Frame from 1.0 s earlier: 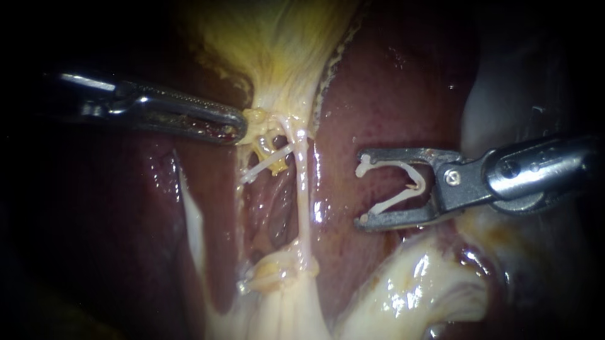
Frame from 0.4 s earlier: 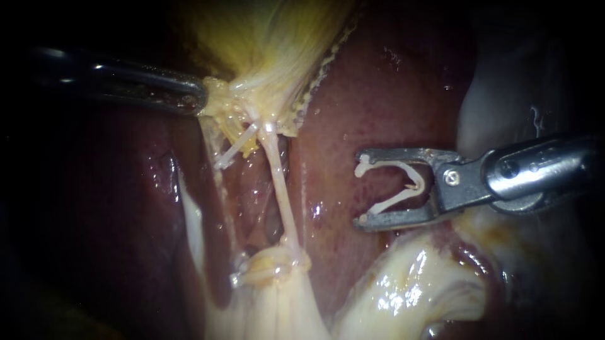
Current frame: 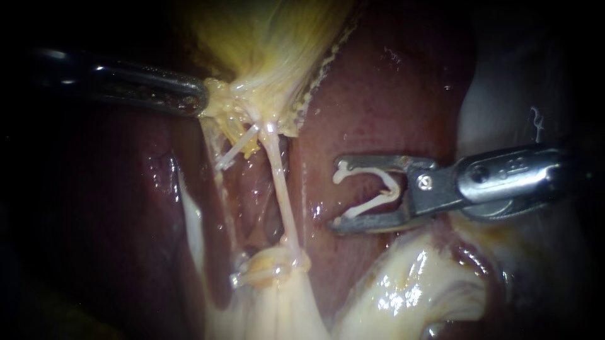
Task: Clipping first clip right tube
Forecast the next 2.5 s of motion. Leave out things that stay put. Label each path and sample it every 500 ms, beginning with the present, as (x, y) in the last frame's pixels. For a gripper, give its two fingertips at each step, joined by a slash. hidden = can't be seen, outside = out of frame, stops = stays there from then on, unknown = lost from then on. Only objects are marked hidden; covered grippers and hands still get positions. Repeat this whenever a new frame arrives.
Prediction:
white surgical clip: (369, 190) (330, 208) (298, 217) (292, 241) (289, 249) (282, 255)
right gripper: (337, 161)/(331, 227) (302, 184)/(295, 243) (271, 198)/(262, 250) (265, 225)/(259, 281) (259, 235)/(254, 281) (251, 251)/(243, 267)

